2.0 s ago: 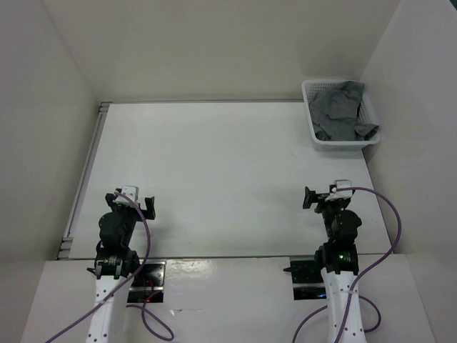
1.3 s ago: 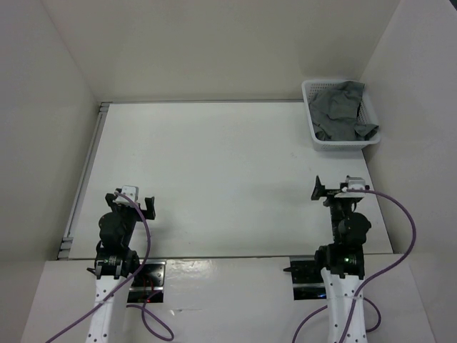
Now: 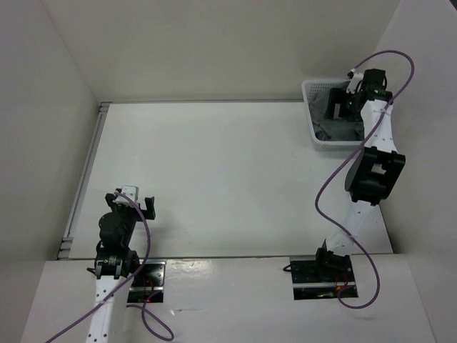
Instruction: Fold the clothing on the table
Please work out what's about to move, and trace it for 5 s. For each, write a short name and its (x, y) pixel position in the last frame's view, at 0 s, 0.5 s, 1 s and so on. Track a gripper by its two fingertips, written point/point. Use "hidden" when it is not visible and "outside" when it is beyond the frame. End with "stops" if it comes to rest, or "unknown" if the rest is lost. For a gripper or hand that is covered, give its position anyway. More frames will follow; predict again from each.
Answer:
gray pleated skirt: (340, 114) (340, 114) (337, 115) (336, 114) (336, 116) (336, 116) (336, 116) (336, 116) (335, 114) (293, 108) (231, 186)
robot's right gripper: (325, 118)/(346, 120) (317, 122)/(336, 125) (313, 127)/(313, 127) (332, 93)/(332, 93) (293, 94)/(304, 86) (311, 132)/(336, 125) (316, 134)/(338, 130) (313, 126)/(333, 122) (325, 112)/(325, 112) (291, 59)/(291, 59) (269, 124)/(290, 115)

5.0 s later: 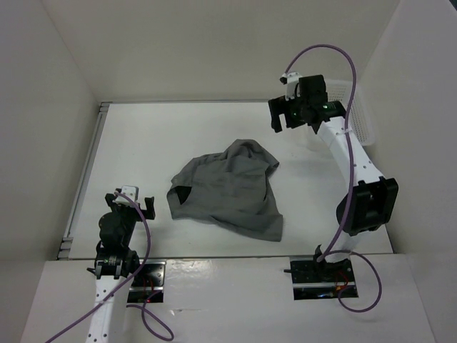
robot's left gripper: (128, 194)/(153, 196) (128, 194)/(153, 196) (128, 194)/(153, 196) (130, 193)/(155, 197) (95, 129)/(128, 133) (110, 159)/(136, 161) (97, 171)/(125, 171) (88, 174)/(117, 171) stops
robot's right gripper: (272, 125)/(294, 117) (295, 166)/(319, 150) (304, 173)/(329, 161) (309, 170)/(335, 161) (311, 155)/(335, 149) (250, 159)/(266, 144) (197, 180)/(205, 162) (205, 192)/(212, 178) (200, 189)/(207, 175) (203, 187)/(206, 181) (199, 174)/(199, 174)

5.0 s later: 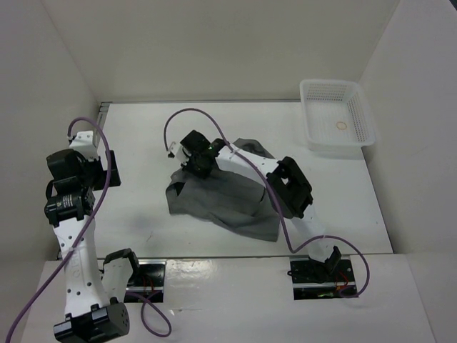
gray pleated skirt: (226, 189) (216, 172) (220, 162) (225, 154) (223, 149) (228, 155) (234, 143) stops
robot's left gripper: (88, 174)/(117, 171) (84, 175)/(113, 171) (81, 176)/(110, 171) (81, 177)/(110, 172) (99, 172)/(126, 173) (132, 169)/(152, 177) (159, 157)/(177, 170) (190, 163)/(204, 177) (204, 163)/(219, 177) (209, 165)/(225, 178) (209, 164)/(226, 174)
robot's right gripper: (200, 175)/(200, 175) (193, 142)/(193, 142) (253, 105)/(253, 105) (266, 82)/(266, 82) (228, 97)/(228, 97) (225, 100)/(225, 100) (230, 90)/(230, 90) (242, 91)/(242, 91) (244, 92)/(244, 92) (246, 93)/(246, 93) (249, 94)/(249, 94)

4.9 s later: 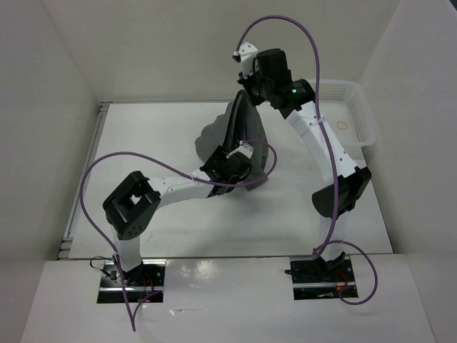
gray pleated skirt: (236, 140) (237, 141) (237, 140) (238, 137) (235, 130) (227, 125) (231, 162) (234, 194) (236, 183) (238, 173) (239, 169)
robot's left gripper: (211, 162)/(227, 173) (217, 168)/(223, 172) (217, 168)/(217, 168) (185, 138)/(185, 138) (167, 102)/(167, 102) (156, 84)/(156, 84) (151, 122)/(151, 122) (172, 136)/(172, 136) (184, 129)/(184, 129) (180, 115)/(190, 120) (143, 116)/(165, 118)
robot's right gripper: (248, 93)/(248, 93) (250, 94)/(250, 94) (250, 95)/(250, 95) (252, 95)/(252, 95) (254, 93)/(254, 93) (281, 83)/(281, 83) (295, 133)/(295, 133) (289, 139)/(289, 139) (278, 128)/(278, 128) (274, 117)/(278, 116) (267, 109)/(284, 105)

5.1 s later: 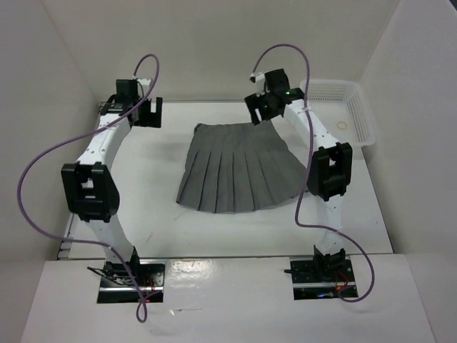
gray pleated skirt: (239, 169) (239, 169) (239, 169) (236, 174) (231, 180) (219, 195) (218, 199) stops
robot's left gripper: (136, 120)/(159, 122) (110, 154)/(135, 153) (107, 169)/(132, 168) (106, 170)/(130, 168) (106, 170)/(130, 168) (109, 169)/(133, 168) (143, 155)/(161, 159) (169, 141)/(182, 148) (171, 146)/(181, 152) (178, 151)/(179, 151) (180, 151)/(181, 152)
robot's right gripper: (252, 121)/(269, 114) (231, 160)/(246, 147) (230, 173)/(248, 164) (222, 178)/(241, 170) (214, 194)/(233, 184) (193, 209)/(210, 195) (215, 153)/(232, 141) (255, 150)/(273, 140) (256, 150)/(274, 140) (259, 147)/(276, 140) (257, 141)/(269, 138)

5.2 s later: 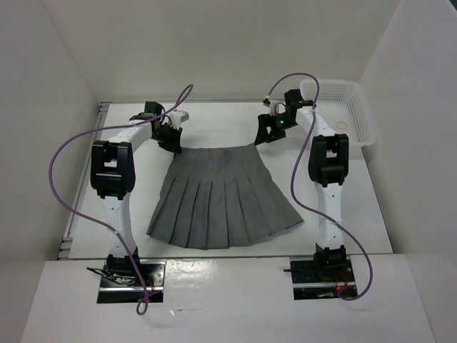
gray pleated skirt: (219, 199) (219, 200) (219, 199) (219, 197) (221, 186) (220, 164) (224, 155) (224, 158) (231, 174) (235, 180) (226, 150)
robot's left gripper: (180, 151)/(180, 152) (179, 152)/(180, 152) (179, 151)/(180, 152) (173, 150)/(174, 150) (176, 139)/(177, 140) (174, 114)/(175, 115) (173, 116)/(174, 117) (169, 123)/(170, 124) (172, 148)/(172, 149) (173, 155)/(174, 156) (166, 102)/(167, 103)
robot's right gripper: (255, 144)/(266, 142) (251, 149)/(259, 148) (248, 149)/(251, 148) (251, 149)/(251, 149) (253, 131)/(253, 131) (257, 119)/(257, 119) (261, 104)/(261, 104) (264, 120)/(264, 120) (269, 133)/(269, 133) (269, 136)/(269, 136) (265, 95)/(265, 95)

